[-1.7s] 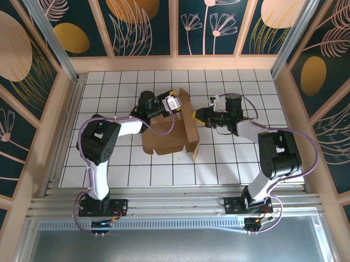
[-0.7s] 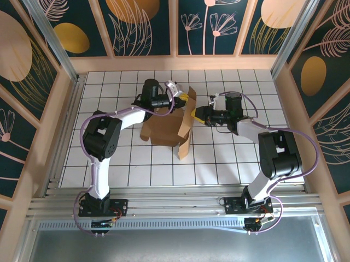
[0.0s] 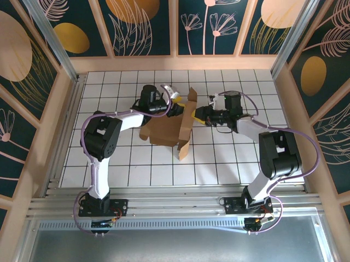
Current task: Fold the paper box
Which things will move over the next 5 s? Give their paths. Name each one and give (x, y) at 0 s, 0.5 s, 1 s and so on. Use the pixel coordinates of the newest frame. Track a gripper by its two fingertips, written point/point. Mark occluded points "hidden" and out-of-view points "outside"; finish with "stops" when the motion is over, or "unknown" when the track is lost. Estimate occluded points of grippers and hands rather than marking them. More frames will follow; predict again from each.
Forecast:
brown cardboard box: (170, 124) (171, 124) (174, 123) (182, 123) (191, 123) (191, 123) (191, 123) (191, 123) (190, 124) (186, 121) (182, 122)
robot's left gripper: (182, 100)/(186, 106) (166, 104)/(172, 107) (154, 127)/(156, 127) (171, 141)/(173, 140) (175, 137)/(180, 137) (156, 95)/(164, 97) (167, 95)/(173, 102) (175, 93)/(178, 99) (179, 98)/(179, 99) (184, 97)/(185, 98) (186, 100)/(187, 100)
robot's right gripper: (192, 115)/(194, 118) (192, 113)/(196, 116) (192, 111)/(196, 113) (199, 106)/(204, 108) (203, 104)/(207, 106) (202, 105)/(206, 107) stops

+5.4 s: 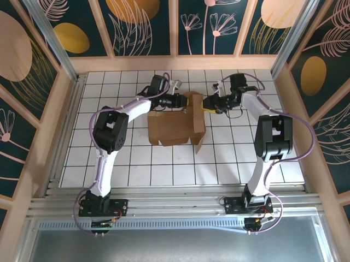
brown cardboard box: (179, 122) (180, 122) (180, 121) (180, 121) (181, 119) (183, 115) (184, 113) (183, 113) (181, 113) stops
robot's left gripper: (186, 103)/(189, 103) (181, 98)/(188, 100) (172, 103)/(175, 103) (176, 116)/(177, 116) (170, 110)/(171, 110) (171, 111)/(171, 111) (170, 111)/(170, 111) (169, 111)/(169, 111) (167, 110)/(167, 110) (157, 105)/(160, 104) (160, 83)/(164, 87)
robot's right gripper: (200, 108)/(204, 110) (199, 108)/(203, 110) (199, 108)/(203, 110) (198, 108)/(202, 110) (198, 106)/(204, 108) (193, 95)/(201, 97) (188, 87)/(193, 88) (185, 87)/(190, 87) (181, 89)/(185, 89) stops

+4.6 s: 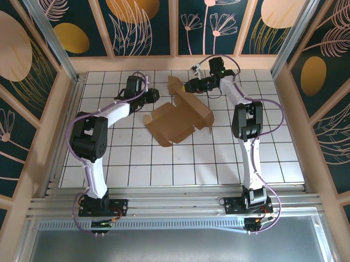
robot's left gripper: (155, 95)/(158, 94) (163, 87)/(166, 92) (168, 83)/(172, 92) (170, 83)/(174, 91) (176, 88)/(176, 88) (176, 89)/(176, 89) (170, 91)/(170, 91) (167, 95)/(167, 95) (168, 87)/(168, 87) (167, 94)/(167, 94) (166, 104)/(166, 104)
robot's right gripper: (182, 90)/(186, 91) (183, 91)/(187, 91) (183, 92)/(187, 92) (183, 92)/(187, 93) (183, 92)/(187, 93) (183, 92)/(187, 92) (183, 92)/(187, 92) (181, 94)/(188, 95) (189, 98)/(195, 101) (191, 98)/(196, 101) (188, 99)/(193, 101)

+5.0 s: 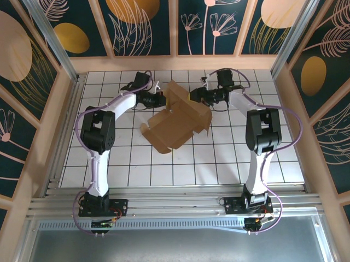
brown cardboard box: (177, 117) (179, 118) (180, 118) (181, 118) (180, 117) (181, 117) (182, 117) (184, 116) stops
robot's left gripper: (166, 104)/(166, 104) (164, 105)/(164, 105) (161, 105)/(161, 105) (161, 100)/(161, 100) stops
robot's right gripper: (188, 99)/(193, 101) (186, 94)/(193, 97) (185, 73)/(195, 74) (170, 77)/(181, 76) (161, 84)/(175, 90) (172, 84)/(183, 94) (167, 86)/(182, 95) (180, 75)/(198, 75) (175, 96)/(186, 85) (179, 96)/(188, 84) (182, 96)/(189, 88)

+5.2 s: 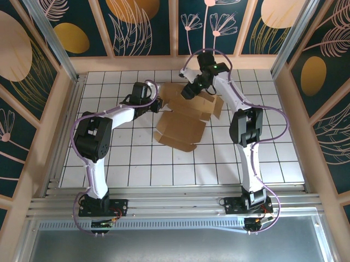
brown cardboard box: (186, 116) (183, 118) (183, 123) stops
robot's left gripper: (160, 101)/(161, 102) (155, 96)/(157, 97) (160, 93)/(160, 92) (160, 96)/(163, 91) (164, 92)/(164, 91) (168, 99)/(167, 96) (161, 99)/(161, 93) (162, 95)/(162, 94) (168, 103)/(168, 103) (173, 108)/(171, 103) (161, 106)/(160, 99)
robot's right gripper: (183, 95)/(187, 89) (183, 99)/(186, 94) (180, 103)/(183, 97) stops

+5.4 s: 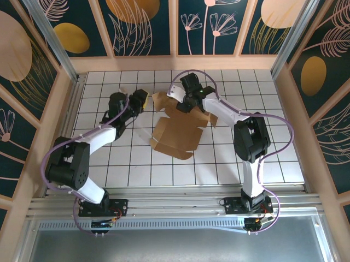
brown cardboard box: (182, 124) (182, 124) (182, 124) (182, 124) (182, 126) (181, 126) (179, 124) (183, 121) (184, 120) (185, 119) (186, 118)
robot's left gripper: (146, 99)/(147, 93) (140, 92)/(144, 91) (146, 106)/(152, 108) (153, 101)/(157, 104) (159, 107)/(159, 107) (164, 109)/(164, 109) (161, 103)/(161, 103) (163, 105)/(163, 105) (168, 111)/(168, 111) (168, 121)/(168, 121) (145, 87)/(148, 86)
robot's right gripper: (180, 106)/(184, 99) (181, 108)/(184, 100) (181, 108)/(185, 101) (181, 108)/(185, 101) (181, 108)/(185, 101) (183, 107)/(186, 100) (186, 104)/(190, 97) (191, 99)/(194, 92) (191, 97)/(194, 89) (190, 100)/(193, 93) (189, 101)/(192, 93)

